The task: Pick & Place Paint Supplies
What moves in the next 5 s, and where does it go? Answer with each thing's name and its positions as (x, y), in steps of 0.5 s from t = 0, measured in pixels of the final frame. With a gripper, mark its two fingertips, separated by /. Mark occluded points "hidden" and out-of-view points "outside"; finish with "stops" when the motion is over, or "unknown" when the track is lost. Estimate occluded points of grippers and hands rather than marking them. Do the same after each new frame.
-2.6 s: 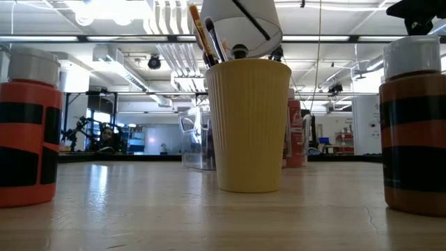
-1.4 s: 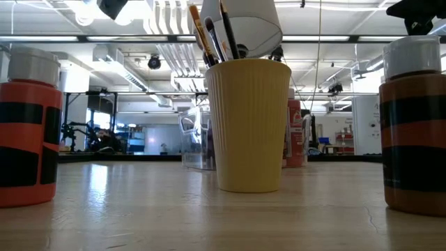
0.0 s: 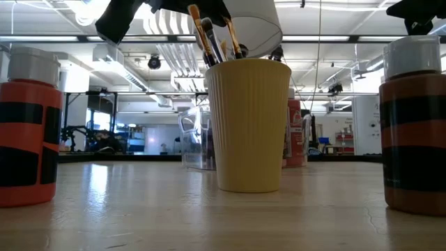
black-handled paintbrush: (243, 72) (244, 84) (245, 95) (245, 105) stops
robot's left gripper: (223, 19)/(221, 22) (224, 5)/(216, 18) outside outside outside (97, 33)/(88, 32) (66, 104)/(52, 106) (60, 121)/(42, 123) (46, 162)/(24, 166) (27, 183)/outside (12, 189)/outside

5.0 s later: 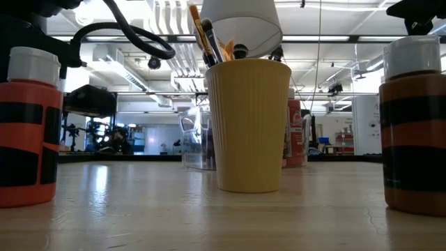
thin black-handled paintbrush: hidden hidden hidden hidden hidden hidden (241, 19) (237, 43) (243, 57) (245, 66) (248, 83)
robot's left gripper: (12, 189)/outside outside outside outside outside outside outside (220, 1)/(220, 1) (227, 8)/(227, 8) (230, 14)/(230, 14) (230, 17)/(225, 24)

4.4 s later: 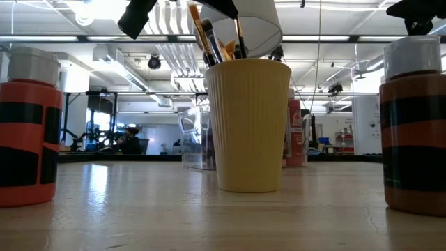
thin black-handled paintbrush: (245, 66) (247, 75) (252, 108) stops
robot's left gripper: (230, 15)/(230, 15) (232, 13)/(228, 18) outside outside outside outside (39, 9)/outside (37, 36)/(3, 19) (44, 59)/outside (54, 76)/outside (50, 67)/outside

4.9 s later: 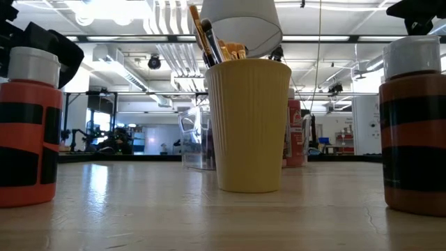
red paint bottle with black tape: (26, 128) (26, 128) (29, 128) (30, 128) (33, 128) (59, 108) (119, 61) (173, 28) (192, 61) (193, 92) (197, 113)
robot's left gripper: (47, 69)/outside (54, 50)/outside (60, 67)/outside (70, 79)/(12, 58) (68, 82)/(25, 68) (66, 80)/(30, 71) (123, 42)/(110, 38) (168, 1)/outside (190, 51)/(194, 48) (189, 79)/(194, 76) (195, 97)/(199, 95)

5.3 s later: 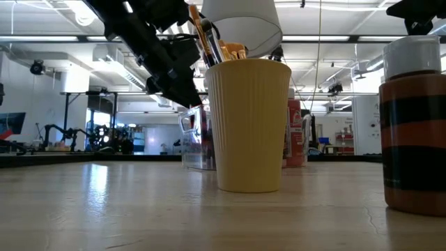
red paint bottle with black tape: (199, 123) (201, 132) (203, 140) stops
robot's left gripper: (197, 105)/(202, 104) (199, 118)/(204, 118) (200, 119)/(205, 118) (199, 119)/(205, 118) (200, 119)/(206, 118) (199, 115)/(204, 115) (196, 99)/(201, 98) (211, 41)/(211, 30) outside outside outside

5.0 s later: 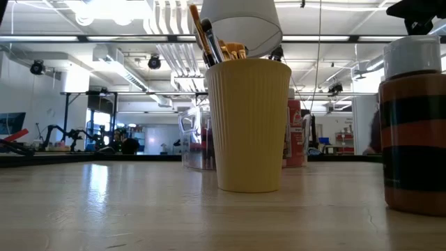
robot's right gripper: (387, 11)/(386, 11) (387, 11)/(386, 11) (383, 11)/(383, 11) outside (378, 22)/(378, 22) outside outside outside outside outside outside

